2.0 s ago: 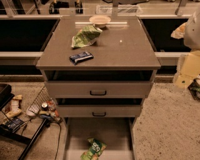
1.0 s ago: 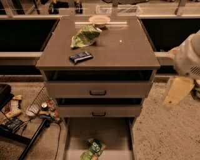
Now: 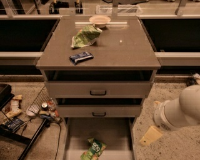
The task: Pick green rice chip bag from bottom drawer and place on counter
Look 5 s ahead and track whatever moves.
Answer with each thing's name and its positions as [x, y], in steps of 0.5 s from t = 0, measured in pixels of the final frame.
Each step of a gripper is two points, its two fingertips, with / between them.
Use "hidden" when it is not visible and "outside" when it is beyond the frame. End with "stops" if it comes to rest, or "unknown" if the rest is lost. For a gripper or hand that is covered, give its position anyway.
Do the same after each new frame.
robot gripper with yellow fingers: [142, 143]/[156, 103] [135, 148]/[153, 112] [123, 152]/[138, 121] [109, 152]/[121, 128] [100, 152]/[112, 132] [95, 153]/[105, 135] [89, 154]/[99, 138] [87, 155]/[97, 140] [87, 157]/[95, 143] [87, 157]/[95, 145] [87, 157]/[94, 145]

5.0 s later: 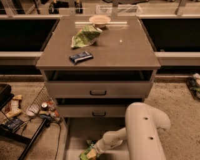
robot gripper with yellow fingers: [87, 157]/[94, 145] [87, 157]/[94, 145] [87, 157]/[94, 145] [87, 157]/[94, 145] [87, 157]/[94, 145] [87, 157]/[94, 145] [87, 157]/[94, 145] [87, 157]/[94, 145] [87, 157]/[94, 145] [87, 157]/[94, 146] [87, 158]/[92, 149]

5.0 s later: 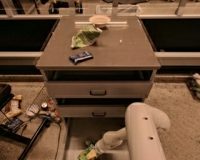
green rice chip bag: [89, 152] [87, 152] [87, 152] [86, 152] [86, 151] [87, 147] [92, 138] [88, 135] [88, 134] [95, 136] [106, 147]
robot gripper with yellow fingers: [87, 158]/[92, 149] [86, 159]/[90, 153] [87, 158]/[89, 154] [87, 158]/[89, 154] [88, 155]/[89, 152] [90, 149]/[91, 146] [92, 137]/[93, 134] [90, 134]/[90, 132] [90, 133]/[91, 131] [97, 135]/[98, 132] [108, 145]/[109, 142]

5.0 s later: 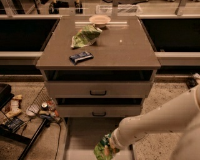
green rice chip bag: [106, 147] [115, 141] [122, 133] [128, 124] [134, 115] [133, 89] [131, 62] [126, 30] [127, 9] [138, 18] [138, 32]
robot gripper with yellow fingers: [108, 145]/[109, 142] [119, 140]/[120, 137] [126, 133]/[127, 130] [132, 125]/[132, 121] [137, 117]/[138, 113] [136, 91]/[136, 87] [133, 62]/[134, 58] [129, 27]/[130, 23] [131, 5]/[132, 2] [143, 14]/[144, 10] [143, 29]/[144, 25]

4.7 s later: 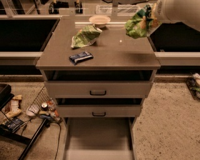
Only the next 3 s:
green rice chip bag: [143, 22] [135, 37] [132, 42] [131, 42] stops
robot gripper with yellow fingers: [147, 17]/[148, 13] [141, 35]/[142, 32] [138, 41]/[138, 38] [135, 41]/[137, 39] [128, 40]/[134, 40] [126, 36]/[137, 39] [139, 27]/[150, 32]

